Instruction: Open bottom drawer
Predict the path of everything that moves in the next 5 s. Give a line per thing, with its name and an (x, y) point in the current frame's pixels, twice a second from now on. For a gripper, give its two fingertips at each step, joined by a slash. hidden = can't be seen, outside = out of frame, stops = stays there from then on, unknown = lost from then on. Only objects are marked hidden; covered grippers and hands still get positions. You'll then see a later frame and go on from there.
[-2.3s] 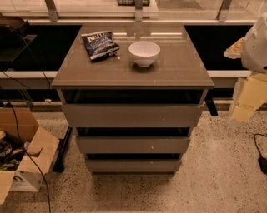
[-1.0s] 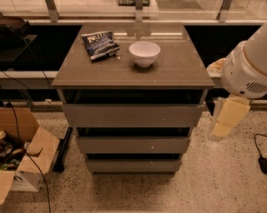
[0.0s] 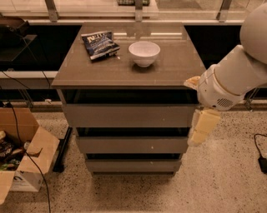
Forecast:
robot gripper with yellow fingers: (184, 84)/(191, 144) (177, 94)/(182, 151) (170, 105)/(173, 158) (166, 111)/(166, 162) (164, 114)/(163, 165) (162, 125)/(159, 172) (157, 134)/(153, 177) (155, 137)/(150, 179) (152, 141)/(145, 180) (150, 146)/(141, 181) (149, 151)/(138, 183)

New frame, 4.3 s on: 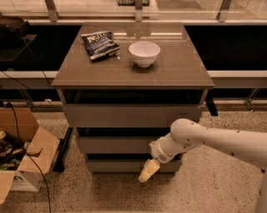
robot gripper with yellow fingers: (150, 144)/(141, 180) (150, 149)/(139, 182) (149, 154)/(136, 185) (150, 157)/(135, 186) (151, 160)/(136, 187) (152, 162)/(138, 187) (153, 163)/(140, 185) (152, 161)/(141, 181) (151, 159)/(139, 179) stops

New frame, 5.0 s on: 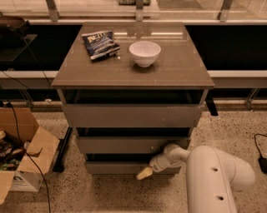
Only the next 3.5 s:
gray bottom drawer: (133, 166) (133, 169) (133, 172) (133, 175) (133, 177) (133, 177) (133, 180) (133, 183)
robot gripper with yellow fingers: (150, 159)/(138, 178) (151, 160)/(140, 179) (151, 162)/(140, 182) (151, 164)/(138, 186) (150, 166)/(137, 190) (151, 170)/(139, 194) (155, 175)/(144, 198) (156, 177)/(146, 200)

